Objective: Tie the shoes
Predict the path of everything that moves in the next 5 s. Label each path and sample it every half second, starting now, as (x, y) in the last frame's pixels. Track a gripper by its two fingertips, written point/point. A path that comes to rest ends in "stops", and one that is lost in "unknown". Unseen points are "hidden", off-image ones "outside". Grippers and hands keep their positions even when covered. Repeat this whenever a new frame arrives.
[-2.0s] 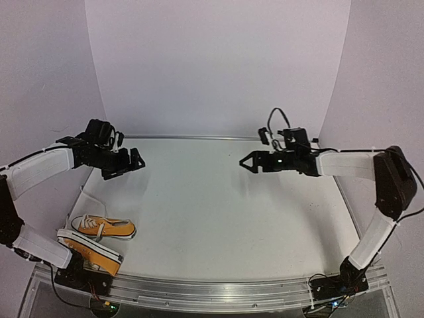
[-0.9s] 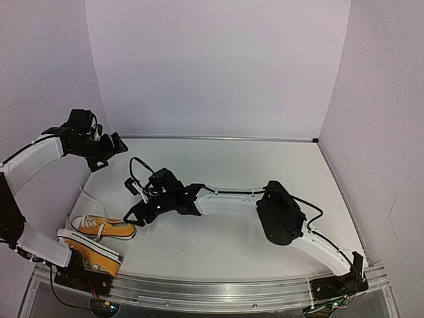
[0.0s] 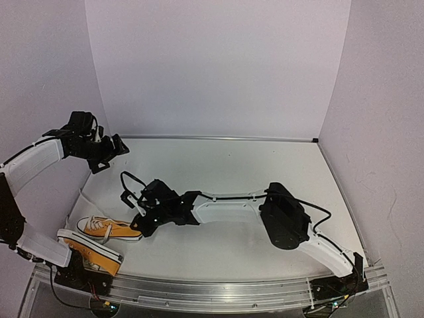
orange canvas sneaker: (110, 229) (186, 209) (211, 207) stops
white shoelace: (97, 218) (167, 210) (193, 207) (193, 206) (193, 206) (195, 205) (197, 205) (200, 204) stops
left gripper: (129, 152)/(110, 166) (134, 156)/(115, 171) (146, 163)/(126, 174) (162, 172)/(144, 178) (175, 180)/(160, 181) (183, 179)/(176, 182) (193, 178)/(192, 181) (213, 172)/(212, 174) (217, 157)/(216, 159) (218, 166)/(217, 169) (213, 168)/(211, 171)
right gripper: (131, 227)/(139, 234) (202, 220)/(207, 229) (216, 210)/(223, 221) (219, 189)/(230, 200) (215, 194)/(223, 201) (216, 182)/(229, 192) (221, 174)/(237, 185) (238, 174)/(252, 188) (234, 171)/(252, 185) (222, 171)/(241, 184) (223, 167)/(227, 172)

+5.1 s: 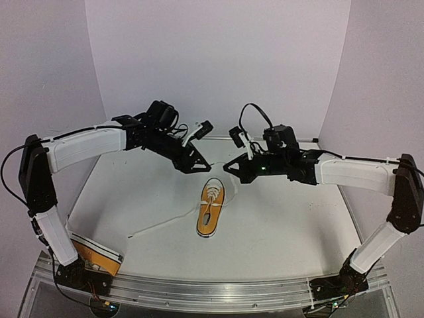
white shoelace: (200, 202) (205, 204) (207, 209) (207, 204) (196, 186) (190, 201) (191, 202) (192, 200) (193, 199) (195, 197) (198, 201)
left gripper: (211, 168)/(209, 171) (161, 208)/(154, 210) (148, 236)/(145, 238) (155, 225)/(153, 227) (159, 200)/(157, 204) (156, 205)/(154, 209) (173, 200)/(171, 203) (185, 183)/(183, 185) (189, 174)/(187, 177) (202, 170)/(200, 172) (209, 186)/(208, 189)
right gripper: (223, 166)/(225, 170) (246, 169)/(248, 172) (243, 192)/(244, 195) (233, 183)/(235, 186) (190, 136)/(192, 140) (161, 187)/(174, 192) (201, 176)/(212, 181) (205, 192)/(214, 196) (209, 194)/(214, 197) (209, 193)/(212, 197) (209, 191)/(211, 194)

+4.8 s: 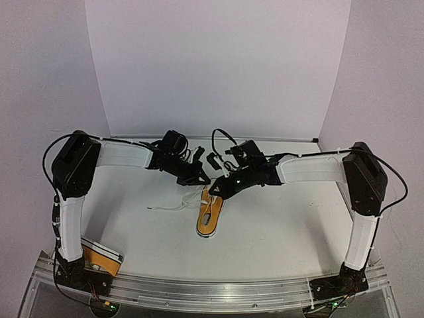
white shoelace: (196, 199) (201, 204) (202, 203) (202, 203) (203, 203) (205, 203) stops
left gripper: (211, 182)/(209, 184) (206, 195)/(205, 197) (208, 191)/(207, 193) (206, 192)/(205, 195) (209, 193)/(208, 196) (214, 198)/(211, 204) (217, 198)/(215, 206) (217, 197)/(215, 206) (215, 196)/(211, 204) (206, 185)/(198, 189) (190, 201)/(182, 202)
right gripper: (208, 191)/(210, 194) (211, 191)/(213, 194) (210, 190)/(212, 193) (211, 191)/(212, 194) (211, 190)/(213, 193) (212, 188)/(214, 192) (218, 189)/(223, 193) (218, 206)/(222, 210) (219, 209)/(221, 212) (222, 212)/(224, 215) (224, 214)/(225, 217)

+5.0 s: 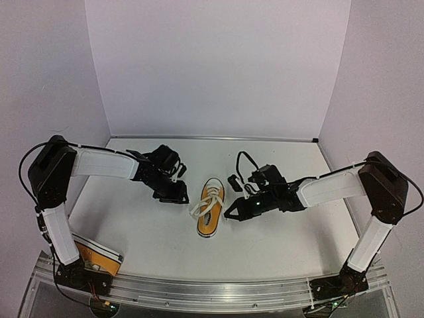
left gripper: (189, 202)/(181, 203) (192, 206)/(186, 208) (201, 205)/(197, 209) (191, 204)/(188, 206) (176, 201)/(173, 203) (178, 202)/(175, 205) (183, 204)/(181, 206) (181, 195)/(177, 196) (165, 187)/(162, 188) (157, 186)/(153, 187) (164, 193)/(159, 194)
right gripper: (224, 214)/(225, 217) (224, 214)/(225, 217) (225, 216)/(226, 219) (226, 218)/(228, 221) (228, 219)/(230, 223) (229, 220)/(231, 223) (229, 220)/(231, 223) (233, 218)/(235, 221) (260, 220)/(262, 223) (296, 213)/(298, 217) (266, 214)/(276, 224)

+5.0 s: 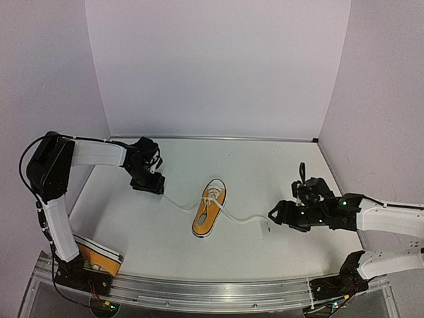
left gripper: (163, 193)/(159, 194) (172, 196)/(165, 198) (174, 194)/(166, 197) (174, 188)/(164, 195) (176, 196)/(162, 203) (185, 206)/(168, 211) (195, 209)/(177, 214) (196, 205)/(178, 210) (191, 202)/(184, 205) (190, 201)/(188, 204) (192, 201)/(190, 204)
right gripper: (268, 215)/(278, 224) (232, 212)/(242, 218) (219, 200)/(229, 206) (219, 196)/(229, 202) (220, 208)/(233, 213) (219, 213)/(232, 218) (217, 209)/(230, 214) (224, 211)/(234, 216) (241, 216)/(247, 221) (238, 213)/(248, 219) (221, 205)/(235, 210)

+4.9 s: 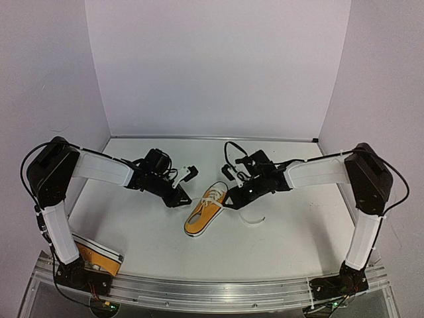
white shoelace: (215, 203) (215, 202) (215, 201) (217, 200) (219, 201) (219, 202) (219, 202) (219, 202) (219, 201) (215, 192) (209, 188)
left gripper: (191, 201)/(189, 204) (193, 201)/(191, 204) (192, 198)/(190, 200) (193, 197)/(191, 200) (191, 201)/(189, 204) (188, 208)/(186, 211) (195, 196)/(193, 198) (200, 186)/(199, 189) (201, 186)/(200, 189) (202, 189)/(201, 192) (204, 192)/(203, 194)
right gripper: (223, 204)/(236, 209) (218, 208)/(231, 212) (221, 206)/(231, 213) (236, 203)/(243, 210) (243, 204)/(250, 210) (243, 207)/(251, 211) (242, 209)/(249, 213) (246, 213)/(251, 216) (252, 211)/(257, 214) (241, 177)/(246, 181) (218, 157)/(223, 162)

